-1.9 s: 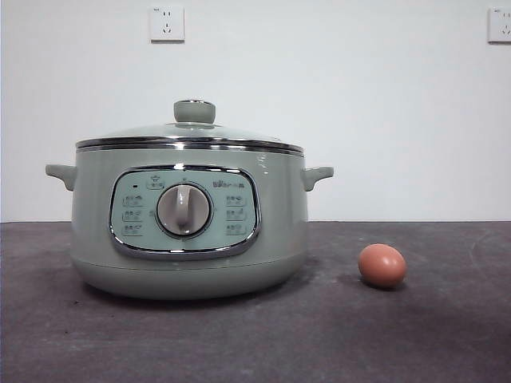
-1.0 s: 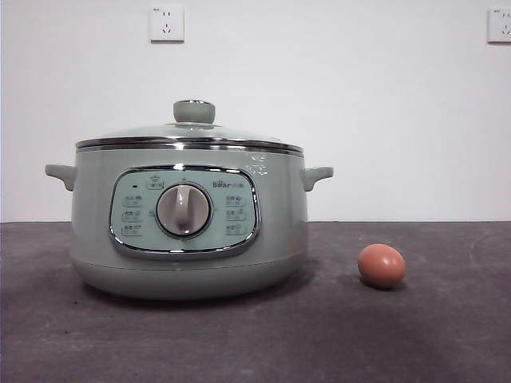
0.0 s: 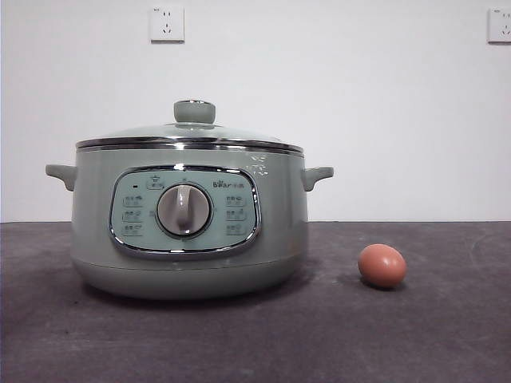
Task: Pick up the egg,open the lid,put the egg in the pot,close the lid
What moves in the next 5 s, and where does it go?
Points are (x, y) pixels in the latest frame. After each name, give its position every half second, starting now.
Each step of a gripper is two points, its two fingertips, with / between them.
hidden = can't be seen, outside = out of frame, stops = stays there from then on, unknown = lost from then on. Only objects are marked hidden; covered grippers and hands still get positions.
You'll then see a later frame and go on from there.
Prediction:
brown egg: (382, 266) (382, 266) (382, 266) (382, 262) (387, 233) (440, 86) (470, 24) (474, 19) (474, 19) (474, 19) (461, 14)
glass pot lid with knob: (191, 134) (191, 134) (191, 134) (191, 134) (191, 134) (191, 134) (191, 134) (191, 134) (191, 134) (191, 134) (181, 92)
left gripper: outside outside outside outside outside (53, 37)/(92, 0) (146, 81)/(195, 56) (171, 117)/(224, 103) (176, 119)/(218, 112) (178, 117)/(214, 113) (168, 67)/(205, 64)
right gripper: outside outside (384, 149)/(458, 177) (341, 257)/(412, 257) (359, 238)/(408, 233) (411, 88)/(462, 93) (441, 25)/(495, 32) (445, 20)/(500, 27) (445, 20)/(500, 27) (445, 20)/(500, 27) (432, 13)/(487, 23)

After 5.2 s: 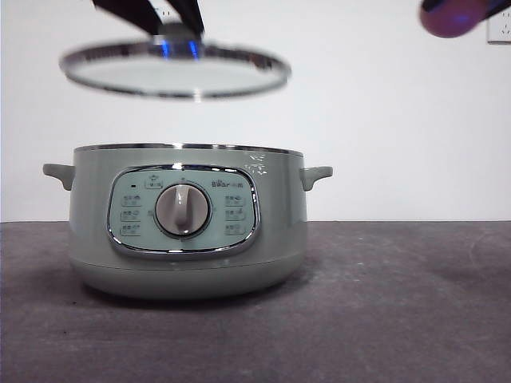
brown egg: (454, 10) (302, 81) (206, 140) hidden hidden hidden hidden hidden hidden hidden hidden
glass pot lid with knob: (176, 66) (120, 0) hidden hidden (104, 2) (144, 43) (185, 98) (189, 116) (189, 123) (191, 134) (191, 135)
left gripper: (161, 37)/(200, 34) outside outside outside outside (144, 14)/(188, 16) (177, 68)/(216, 69) (182, 92)/(220, 93) (180, 99)/(218, 101) (180, 115)/(216, 114) (177, 120)/(220, 113)
right gripper: (425, 10)/(479, 20) (280, 78)/(319, 89) (186, 154)/(223, 158) (185, 199)/(227, 205) outside outside outside outside outside outside outside

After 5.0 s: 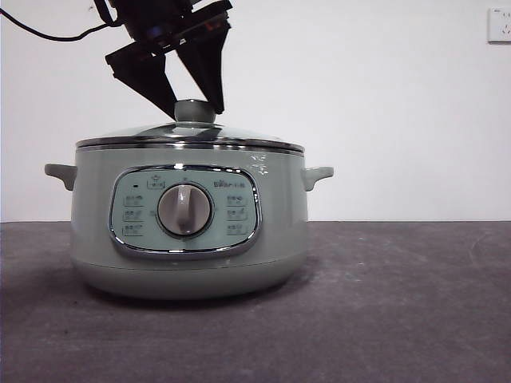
left gripper: (177, 120)/(220, 113) (154, 64)/(212, 42) outside outside outside outside outside outside outside outside outside

